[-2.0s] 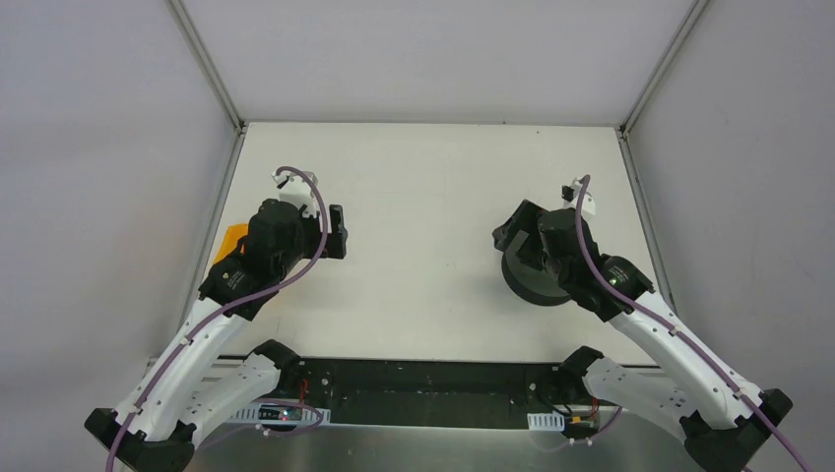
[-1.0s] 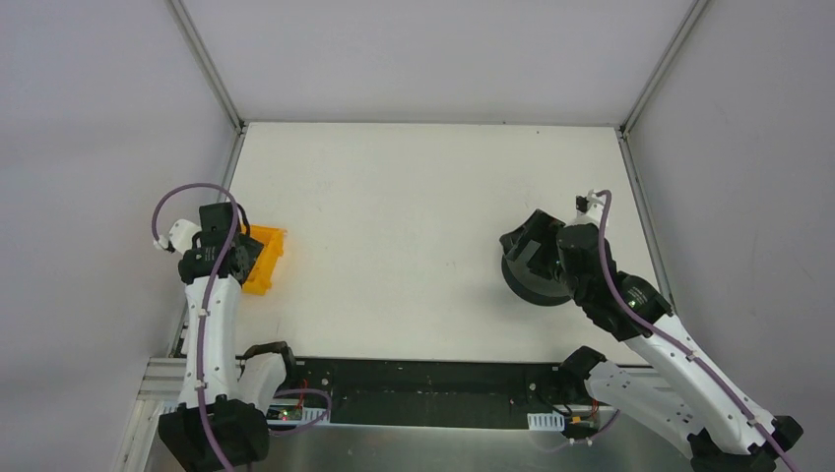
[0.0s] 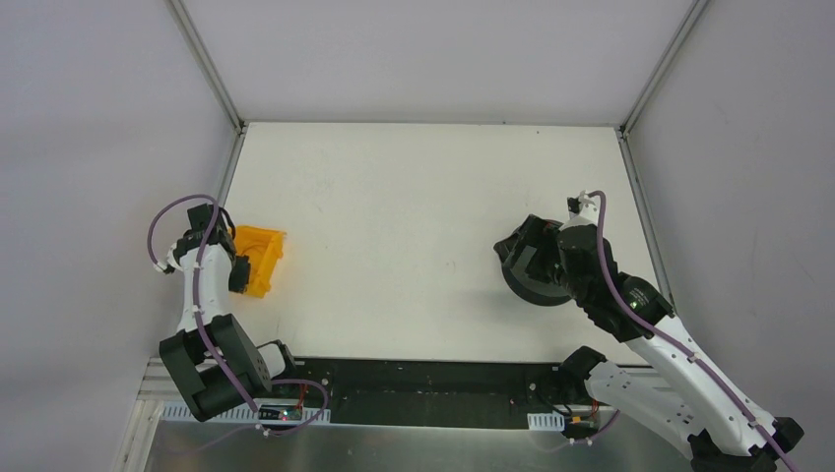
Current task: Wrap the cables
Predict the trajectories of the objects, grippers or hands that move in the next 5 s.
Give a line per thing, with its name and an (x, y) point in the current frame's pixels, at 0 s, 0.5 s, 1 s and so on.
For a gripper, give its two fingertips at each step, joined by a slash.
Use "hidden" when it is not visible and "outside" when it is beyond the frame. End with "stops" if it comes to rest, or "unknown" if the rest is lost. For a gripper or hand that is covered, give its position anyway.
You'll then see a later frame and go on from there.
orange plastic bin: (250, 259) (261, 255) (275, 248) stops
thin red cable: (253, 256) (262, 253) (274, 249) stops
robot's left gripper: (241, 288)/(242, 284) (244, 272)/(245, 271) (241, 263)/(247, 260) (247, 240)/(259, 233) (262, 247)/(274, 239) (270, 257)/(277, 253) (263, 250)/(264, 250) (255, 231)/(255, 231) (262, 245)/(274, 236) (272, 272)/(285, 262) (276, 260)/(277, 259)
robot's right gripper: (498, 245)/(532, 256) (492, 247)/(526, 258) (492, 249)/(524, 258) (497, 251)/(529, 257) (496, 252)/(528, 256) (493, 250)/(526, 252) (492, 240)/(526, 243) (495, 236)/(530, 237) (495, 235)/(532, 237) (505, 238)/(543, 240) (508, 239)/(547, 240)

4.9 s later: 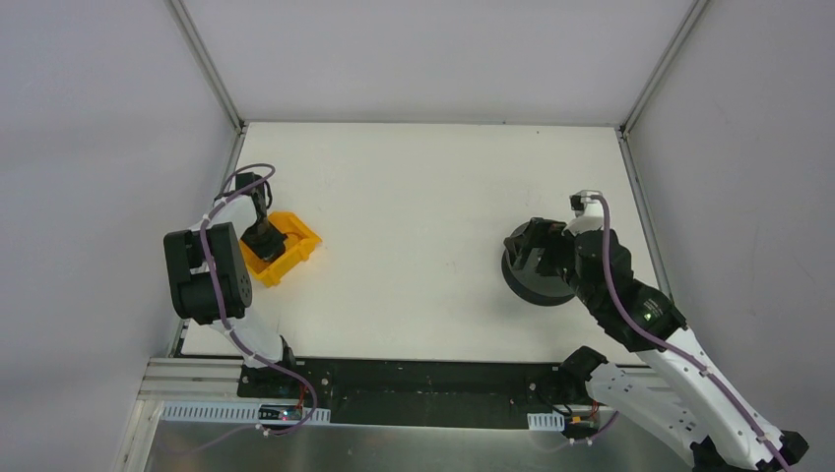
dark grey spool: (547, 262) (547, 262) (547, 262) (547, 262) (547, 262) (547, 262) (532, 252) (521, 245) stops
thin red cable: (278, 246) (277, 240) (268, 220) (365, 187) (379, 242) (376, 243) (377, 244) (377, 244) (384, 247) (401, 254) (416, 255)
robot's left gripper: (278, 261)/(278, 261) (266, 237)/(267, 236) (255, 214)/(256, 214) (349, 166)/(349, 166) (381, 235)/(381, 236) (371, 237)/(371, 237) (368, 236)/(368, 236) (367, 235)/(367, 235) (379, 239)/(379, 239) (398, 242)/(398, 242) (400, 251)/(401, 251)
robot's right gripper: (508, 239)/(546, 240) (510, 239)/(548, 240) (505, 241)/(543, 242) (495, 244)/(531, 251) (527, 239)/(563, 255) (582, 244)/(609, 273) (557, 248)/(573, 270) (532, 246)/(538, 258) (493, 234)/(506, 242) (434, 258)/(453, 258) (442, 241)/(442, 241)

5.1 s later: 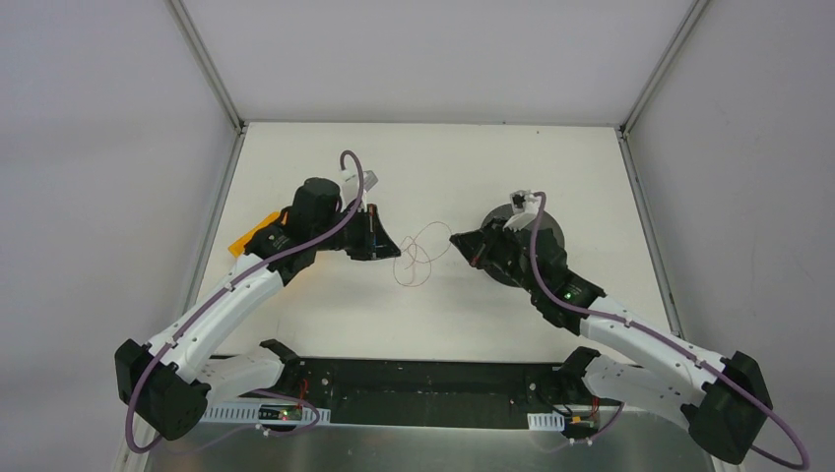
thin red cable: (420, 254) (447, 254) (455, 256) (420, 277) (420, 278) (423, 279) (427, 276) (432, 281) (434, 293) (434, 289) (441, 283)
robot's left gripper: (401, 251)/(401, 251) (388, 254)/(388, 254) (374, 260)/(375, 260) (383, 254)/(383, 254) (387, 255)/(388, 255) (392, 257)/(392, 257) (384, 255)/(394, 259) (379, 238)/(392, 255) (397, 260)/(400, 270) (401, 267)/(401, 267) (401, 267)/(401, 267)
robot's right gripper: (452, 237)/(452, 237) (513, 231)/(513, 231) (548, 226)/(549, 226) (512, 234)/(529, 246) (424, 215)/(438, 232) (392, 230)/(401, 243) (397, 241)/(397, 241) (415, 262)/(415, 262) (416, 276)/(416, 276) (421, 264)/(427, 259) (409, 262)/(412, 260)

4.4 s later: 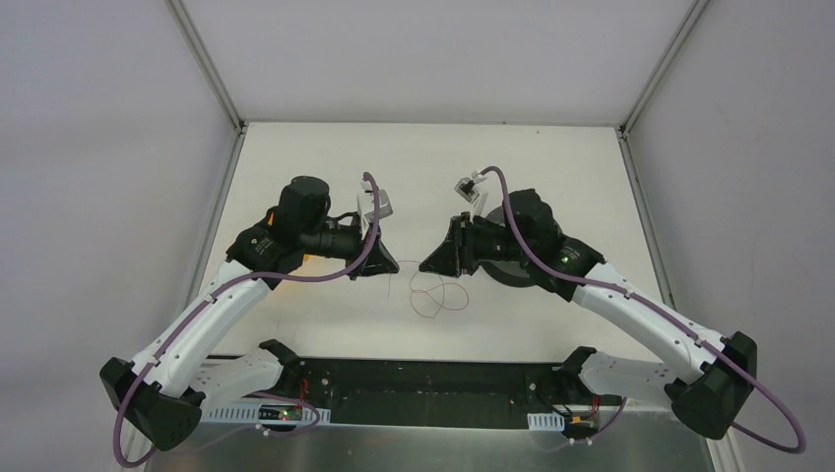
dark grey spool: (519, 244) (519, 244) (519, 244) (520, 243) (523, 242) (526, 241) (533, 232) (475, 212) (420, 229) (400, 272) (399, 272)
thin red cable: (433, 289) (440, 284) (447, 278) (478, 275) (515, 283) (553, 291) (549, 290) (520, 286) (493, 283) (477, 282) (474, 277)
robot's left gripper: (401, 267)/(401, 267) (401, 267)/(402, 267) (402, 248)/(407, 257) (423, 229)/(431, 245) (484, 237)/(485, 256) (502, 239)/(499, 256) (513, 225)/(513, 225) (453, 207)/(453, 207) (392, 235)/(393, 235) (381, 257)/(383, 260) (378, 256)/(378, 257)
robot's right gripper: (420, 266)/(425, 263) (410, 263)/(416, 259) (420, 256)/(420, 256) (563, 223)/(563, 223) (643, 228)/(643, 228) (665, 240)/(665, 240) (649, 237)/(649, 237) (592, 228)/(592, 228) (515, 219)/(515, 219) (466, 227)/(466, 227) (464, 213)/(464, 213)

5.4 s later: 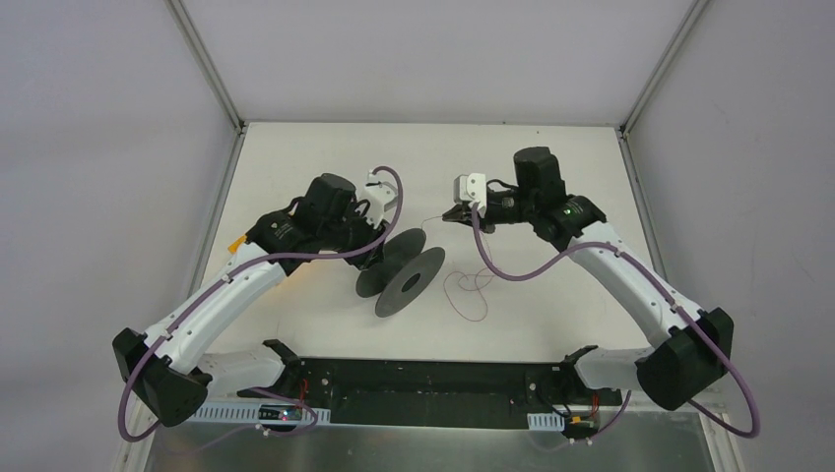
dark grey spool: (401, 272) (403, 270) (407, 267) (408, 267) (407, 269) (406, 269) (405, 270) (391, 262) (370, 251) (356, 246) (350, 243)
thin red cable: (467, 275) (468, 275) (467, 276) (467, 278) (467, 278) (467, 278) (467, 278) (459, 274) (444, 266) (435, 258) (428, 254)
robot's left gripper: (375, 248)/(384, 256) (361, 232)/(377, 241) (372, 238)/(384, 247) (379, 238)/(391, 247) (383, 240)/(394, 249) (383, 240)/(392, 248) (383, 239)/(393, 247) (389, 246)/(389, 246) (350, 234)/(351, 234) (333, 233)/(333, 234) (322, 231)/(323, 231)
robot's right gripper: (443, 217)/(443, 217) (419, 227)/(419, 227) (404, 233)/(404, 233) (404, 242)/(404, 242) (402, 240)/(402, 240) (401, 238)/(401, 238) (399, 240)/(399, 240) (400, 238)/(400, 235) (416, 237)/(418, 230) (418, 244)/(429, 227) (417, 246)/(430, 235)

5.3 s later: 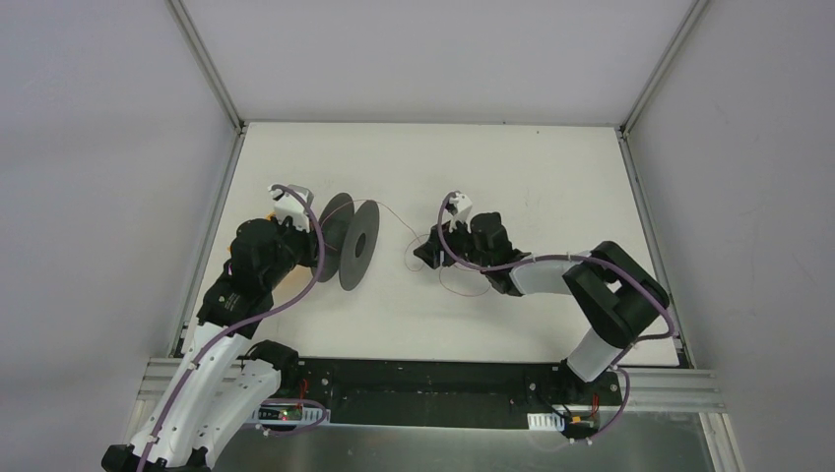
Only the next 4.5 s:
dark grey spool: (346, 241) (353, 233) (365, 232) (368, 242) (367, 247) (367, 239) (366, 245) (364, 258) (365, 263) (366, 268)
thin red cable: (424, 252) (418, 252) (419, 251) (423, 253) (422, 258) (419, 265) (423, 267) (429, 272) stops
robot's left gripper: (322, 230)/(322, 230) (323, 229)/(324, 229) (341, 215)/(341, 215) (344, 233)/(345, 233) (339, 227)/(339, 227) (334, 221)/(335, 221) (338, 227)/(339, 227) (338, 238)/(339, 239) (343, 245)/(344, 245) (344, 246)/(345, 247)
robot's right gripper: (414, 250)/(427, 243) (414, 254)/(414, 254) (423, 254)/(423, 254) (445, 235)/(445, 235) (430, 277)/(432, 276) (430, 271)/(440, 250) (432, 265)/(444, 247) (438, 224)/(451, 212) (415, 232)/(420, 224) (405, 247)/(406, 242)

